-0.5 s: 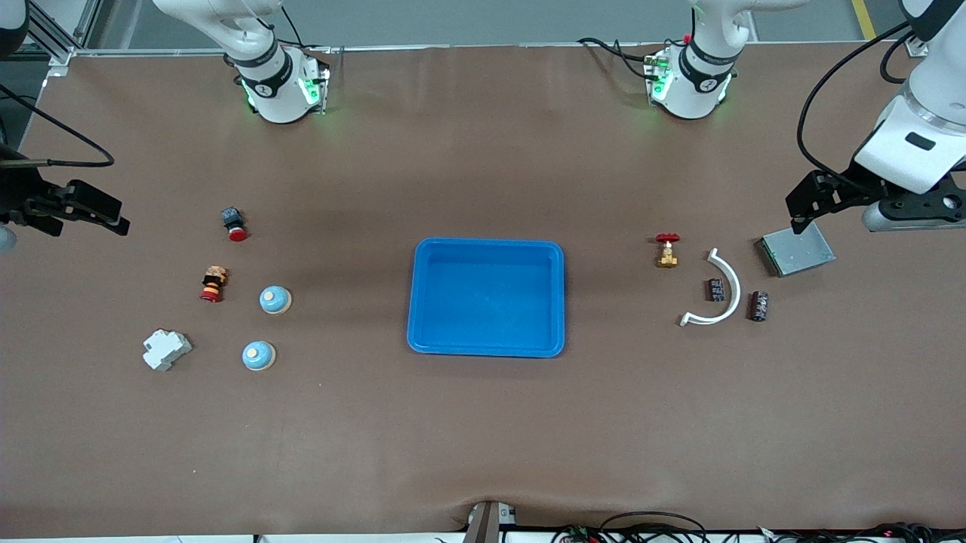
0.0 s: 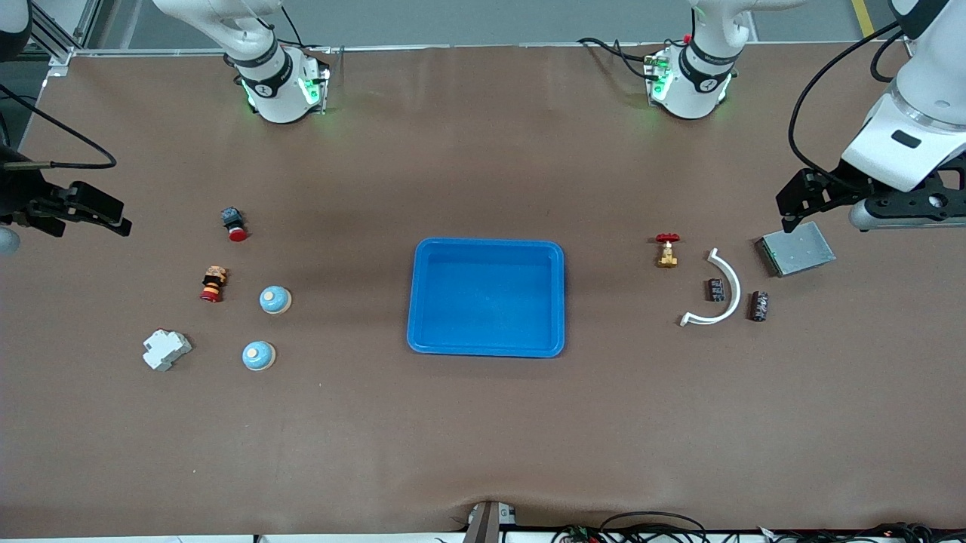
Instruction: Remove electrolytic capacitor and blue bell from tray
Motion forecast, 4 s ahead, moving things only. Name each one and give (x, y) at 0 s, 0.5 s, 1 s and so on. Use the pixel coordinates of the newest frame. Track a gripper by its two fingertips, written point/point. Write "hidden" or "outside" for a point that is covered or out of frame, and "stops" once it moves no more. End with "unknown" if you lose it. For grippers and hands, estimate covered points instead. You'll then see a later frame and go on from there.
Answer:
robot's left gripper: (785, 228)/(854, 226) (781, 227)/(847, 223) (778, 226)/(839, 218) (808, 223)/(871, 217) (819, 226)/(884, 223) (811, 223)/(877, 222) (806, 222)/(872, 221) stops

